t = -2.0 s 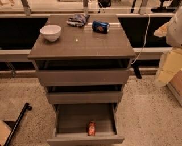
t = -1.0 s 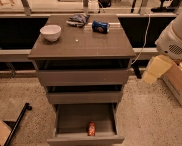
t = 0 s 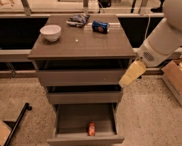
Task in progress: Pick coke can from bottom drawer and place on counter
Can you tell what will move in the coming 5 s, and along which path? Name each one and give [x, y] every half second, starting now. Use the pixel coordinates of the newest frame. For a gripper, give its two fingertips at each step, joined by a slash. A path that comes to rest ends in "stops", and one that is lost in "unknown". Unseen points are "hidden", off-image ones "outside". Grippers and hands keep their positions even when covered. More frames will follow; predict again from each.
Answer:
robot gripper with yellow fingers: [121, 85]/[139, 55] [111, 88]/[131, 69] [105, 90]/[126, 81] [98, 95]/[123, 87] [94, 98]/[122, 91] [91, 99]/[120, 95] [87, 98]/[114, 99] [85, 100]/[111, 104] [85, 101]/[110, 106] [85, 105]/[109, 111] [85, 110]/[109, 115]

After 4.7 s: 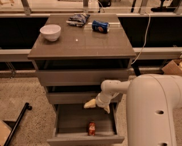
red coke can: [92, 129] [92, 129] [92, 129] [92, 129] [92, 129] [92, 129] [92, 129] [91, 129] [91, 129] [92, 129] [96, 126]
robot gripper with yellow fingers: [85, 107]/[109, 112] [86, 112]/[109, 117] [85, 114]/[108, 119] [84, 117]/[107, 122] [82, 121]/[103, 127] [80, 122]/[101, 129] [81, 125]/[100, 131] [83, 127]/[98, 131] [86, 128]/[96, 130] [89, 126]/[97, 129] [92, 123]/[100, 127]

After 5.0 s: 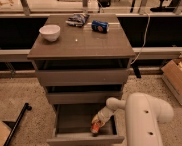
red coke can: [96, 126] [104, 116] [112, 104] [118, 92] [121, 81] [123, 69] [122, 60] [118, 51] [114, 43] [109, 38] [106, 37]
robot gripper with yellow fingers: [92, 123]/[100, 127] [99, 113]/[108, 116] [107, 102]/[114, 105] [113, 91]/[119, 92] [115, 80]/[120, 80] [117, 69]/[122, 67] [115, 60]/[119, 57] [111, 51]/[116, 47] [107, 44]/[112, 40] [102, 40]/[107, 35] [100, 38]/[105, 34]

